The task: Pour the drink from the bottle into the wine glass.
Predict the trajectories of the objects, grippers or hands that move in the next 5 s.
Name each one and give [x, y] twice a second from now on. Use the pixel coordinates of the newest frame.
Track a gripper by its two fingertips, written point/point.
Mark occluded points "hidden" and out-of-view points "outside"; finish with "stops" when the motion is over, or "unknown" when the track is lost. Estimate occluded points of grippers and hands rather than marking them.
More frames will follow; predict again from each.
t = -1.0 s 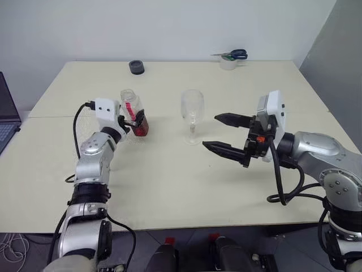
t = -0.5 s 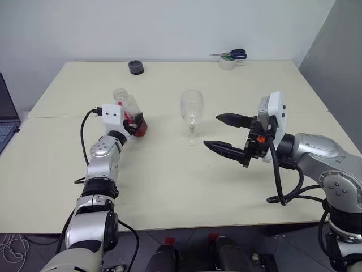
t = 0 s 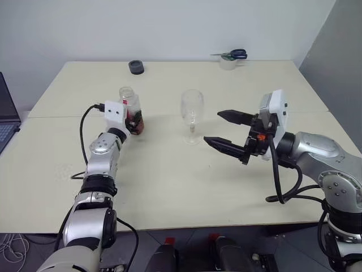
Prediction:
clear drink bottle with red label: [132, 112] [150, 83] [158, 79] [159, 77] [160, 74] [161, 71] [162, 70] [161, 68] [160, 68] [162, 62] [154, 43]
left gripper: [122, 110]/[140, 111] [148, 75]/[164, 88] [155, 69]/[165, 86] [158, 64]/[162, 83] [161, 62]/[160, 80] [163, 61]/[158, 78] [165, 60]/[157, 77] [166, 58]/[157, 75] [166, 58]/[156, 74] [164, 49]/[164, 69] [145, 39]/[165, 52]
right gripper: [217, 113]/[204, 138] [229, 96]/[212, 118] [222, 90]/[204, 113] [222, 92]/[202, 115] [221, 93]/[202, 115] [222, 93]/[202, 115] [222, 92]/[202, 115] [225, 91]/[204, 113] [226, 92]/[205, 113] [226, 92]/[206, 114] [224, 95]/[204, 117]

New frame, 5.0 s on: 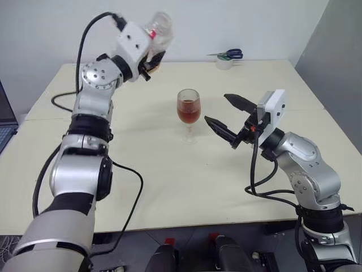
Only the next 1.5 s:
clear drink bottle with red label: [154, 43] [111, 99] [111, 123] [113, 123]
left gripper: [145, 39]/[165, 52] [100, 98]/[120, 99] [100, 121]/[122, 122] [98, 121]/[125, 123]
right gripper: [224, 95]/[204, 117] [219, 128]/[207, 154] [217, 139]/[208, 166] [218, 138]/[208, 165]

